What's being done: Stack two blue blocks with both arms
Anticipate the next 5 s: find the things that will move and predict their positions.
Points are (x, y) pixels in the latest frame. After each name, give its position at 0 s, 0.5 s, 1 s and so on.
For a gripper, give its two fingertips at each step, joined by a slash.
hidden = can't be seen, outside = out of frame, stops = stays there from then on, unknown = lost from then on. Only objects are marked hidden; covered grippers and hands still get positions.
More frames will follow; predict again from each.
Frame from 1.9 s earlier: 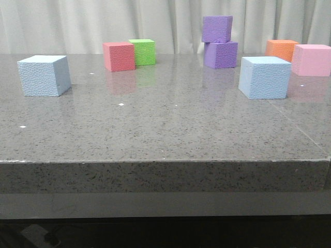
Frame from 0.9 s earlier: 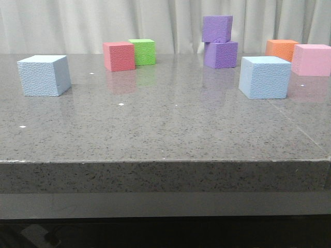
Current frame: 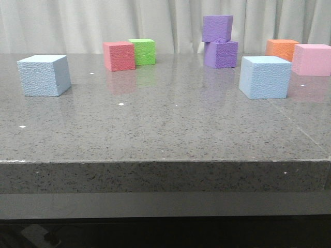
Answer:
light blue foam block: (265, 78) (265, 78) (265, 78) (265, 78) (265, 78) (263, 76) (224, 66) (183, 70) (172, 77) stops
robot's right gripper: outside outside outside (294, 4)/(323, 6) (252, 31)/(293, 31) (240, 82)/(273, 82) (209, 67)/(237, 70) (157, 71)/(185, 72) (151, 80)/(186, 81) (163, 18)/(203, 14) outside

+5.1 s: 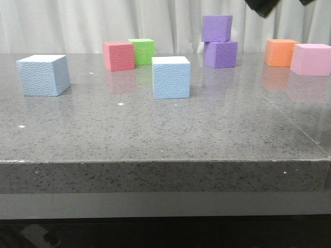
light blue foam block: (44, 75) (44, 75) (44, 75) (44, 75) (60, 61) (104, 21) (152, 19) (166, 31) (168, 40) stops
robot's left gripper: outside outside outside (13, 50)/(48, 52) (32, 78)/(58, 79) (82, 28)/(107, 28) (150, 11)/(178, 12) (149, 30)/(182, 30) (150, 32)/(183, 33) outside outside
robot's right gripper: outside (293, 1)/outside stops

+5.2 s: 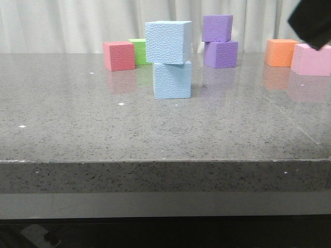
robot's right gripper: (309, 12)/outside outside outside outside outside outside outside outside outside outside outside

